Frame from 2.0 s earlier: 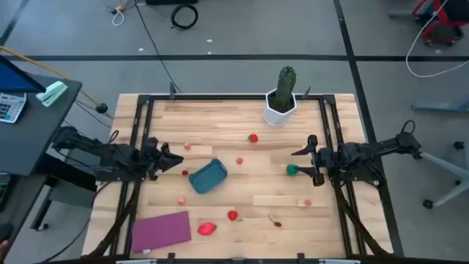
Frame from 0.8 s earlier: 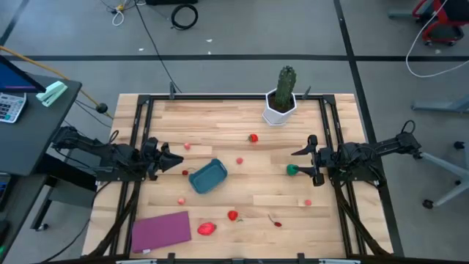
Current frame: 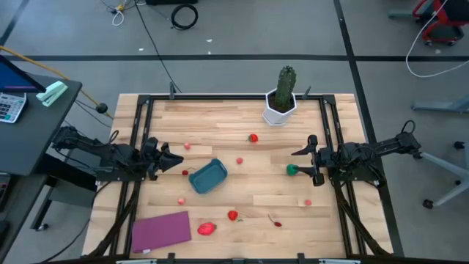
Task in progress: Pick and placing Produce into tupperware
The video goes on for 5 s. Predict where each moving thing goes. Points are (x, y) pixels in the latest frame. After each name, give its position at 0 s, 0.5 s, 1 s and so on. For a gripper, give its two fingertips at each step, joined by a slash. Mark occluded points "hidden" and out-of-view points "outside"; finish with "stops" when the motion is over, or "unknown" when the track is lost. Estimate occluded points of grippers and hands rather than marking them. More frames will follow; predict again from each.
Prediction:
robot's left gripper: (183, 159)/(182, 161) (183, 159)/(182, 161) (184, 159)/(183, 161) (183, 157)/(183, 160) (183, 154)/(183, 159) (180, 134)/(183, 145) (179, 126)/(184, 135) stops
robot's right gripper: (293, 168)/(291, 155) (293, 168)/(291, 155) (293, 168)/(291, 155) (293, 168)/(291, 155) (293, 167)/(291, 154) (294, 160)/(293, 147) (281, 150)/(283, 138) (258, 140)/(259, 128) (253, 148)/(252, 137) (249, 148)/(247, 137) (248, 143)/(246, 135)

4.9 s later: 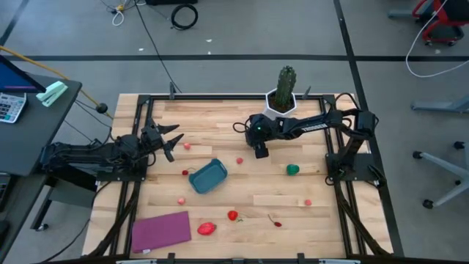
red strawberry: hidden hidden hidden hidden hidden hidden (209, 172) (209, 174) (211, 178) (213, 181) (213, 181)
robot's left gripper: (179, 126)/(184, 134) (179, 125)/(184, 134) (179, 126)/(184, 134) (179, 126)/(184, 134) (179, 126)/(184, 134) (179, 126)/(184, 134) (179, 125)/(184, 133) (179, 125)/(183, 133) (179, 124)/(183, 132) (179, 126)/(184, 134) (178, 138)/(183, 144)
robot's right gripper: (248, 143)/(246, 135) (247, 145)/(246, 138) (247, 143)/(246, 137) (248, 143)/(248, 137) (249, 137)/(249, 136) (227, 135)/(227, 135) (202, 168)/(202, 168) (197, 174)/(197, 174) (202, 176)/(202, 175) (201, 173)/(200, 166) (229, 148)/(229, 142)

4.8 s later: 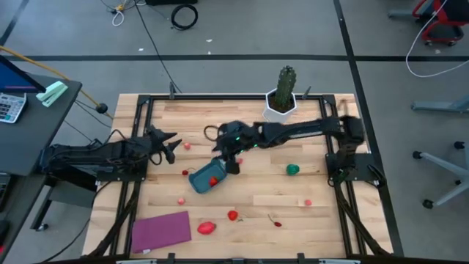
robot's left gripper: (177, 134)/(181, 140) (177, 142)/(182, 149) (182, 141)/(186, 148) (180, 139)/(185, 145) (180, 138)/(185, 145) (182, 140)/(187, 146) (181, 140)/(186, 144) (183, 133)/(188, 138) (183, 139)/(187, 145) (186, 142)/(189, 149) (188, 149)/(190, 154)
robot's right gripper: (214, 158)/(214, 151) (240, 137)/(240, 131) (241, 136)/(241, 129) (242, 131)/(243, 125) (243, 121)/(244, 115) (240, 115)/(241, 110) (236, 119)/(237, 113) stops

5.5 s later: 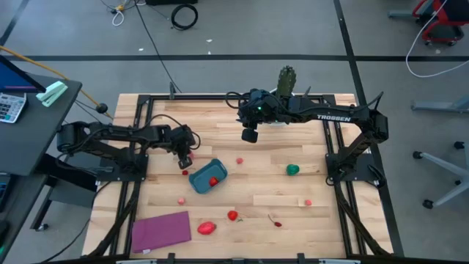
pink raspberry: (191, 155) (194, 147) (200, 165) (200, 176) (207, 181) stops
robot's left gripper: (190, 151)/(191, 151) (195, 145)/(195, 145) (201, 164)/(201, 164) (201, 174)/(201, 174) (205, 180)/(205, 181) (207, 173)/(206, 179) (201, 165)/(202, 170) (179, 169)/(182, 175) (181, 170)/(184, 176) (187, 170)/(190, 176) (186, 170)/(189, 175)
robot's right gripper: (237, 120)/(238, 114) (238, 121)/(239, 115) (240, 122)/(241, 116) (240, 122)/(241, 116) (240, 122)/(241, 116) (240, 122)/(241, 116) (243, 129)/(244, 123) (250, 134)/(250, 129) stops

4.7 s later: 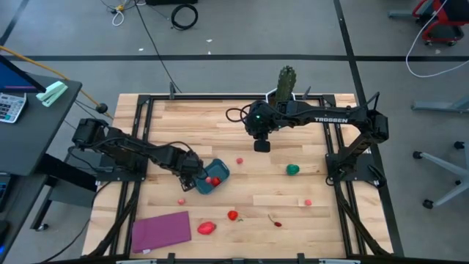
robot's left gripper: (187, 170)/(189, 176) (187, 171)/(188, 174) (189, 170)/(190, 171) (206, 168)/(207, 168) (205, 182)/(205, 183) (205, 180)/(207, 185) (208, 171)/(210, 176) (208, 149)/(210, 153) (205, 126)/(209, 133) stops
robot's right gripper: (250, 135)/(250, 129) (250, 135)/(250, 129) (250, 135)/(250, 129) (250, 135)/(250, 129) (250, 135)/(250, 129) (250, 135)/(250, 129) (255, 154)/(253, 147) (244, 164)/(241, 152) (240, 164)/(240, 154) stops

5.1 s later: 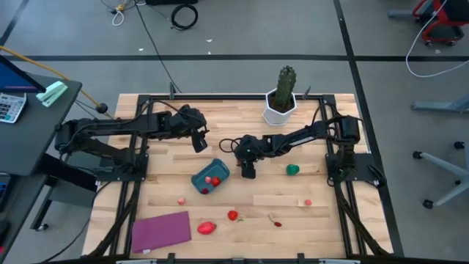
pink raspberry: (240, 161) hidden (224, 168) (213, 176) (218, 168) stops
robot's left gripper: (206, 123)/(209, 130) (206, 123)/(209, 130) (211, 118)/(215, 125) (213, 115)/(217, 122) (212, 117)/(215, 123) (210, 118)/(213, 124) (210, 119)/(213, 124) (210, 119)/(213, 124) (210, 119)/(213, 124) (211, 119)/(213, 124) (213, 116)/(216, 121)
robot's right gripper: (239, 166)/(239, 157) (238, 164)/(239, 161) (222, 174)/(221, 170) (212, 181)/(211, 173) (242, 177)/(241, 167) (281, 170)/(281, 162) (299, 174)/(299, 162) (294, 177)/(293, 164) (292, 177)/(292, 164) (292, 177)/(291, 166) (256, 180)/(255, 168)

